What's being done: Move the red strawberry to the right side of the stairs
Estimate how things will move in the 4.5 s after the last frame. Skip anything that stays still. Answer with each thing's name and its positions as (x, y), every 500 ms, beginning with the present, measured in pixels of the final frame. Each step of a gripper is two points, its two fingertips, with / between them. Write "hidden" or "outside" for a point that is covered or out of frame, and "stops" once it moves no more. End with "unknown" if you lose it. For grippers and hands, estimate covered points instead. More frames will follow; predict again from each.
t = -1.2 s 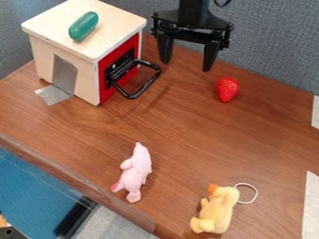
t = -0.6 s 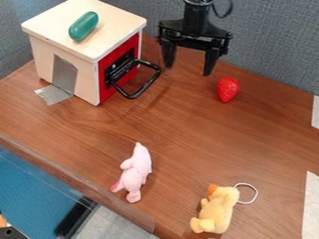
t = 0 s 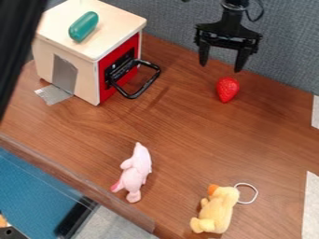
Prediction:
red strawberry: (227, 89) (227, 89) (227, 89) (228, 80) (209, 65) (155, 59) (104, 77) (93, 88) (81, 98) (72, 106)
black robot gripper: (203, 65)/(237, 72) (213, 76)/(245, 83) (213, 84)/(241, 92) (214, 78)/(241, 84) (194, 64)/(223, 69) (138, 60)/(170, 65) (85, 82)/(118, 90) (67, 91)/(100, 100) (49, 101)/(82, 111) (34, 108)/(68, 119)

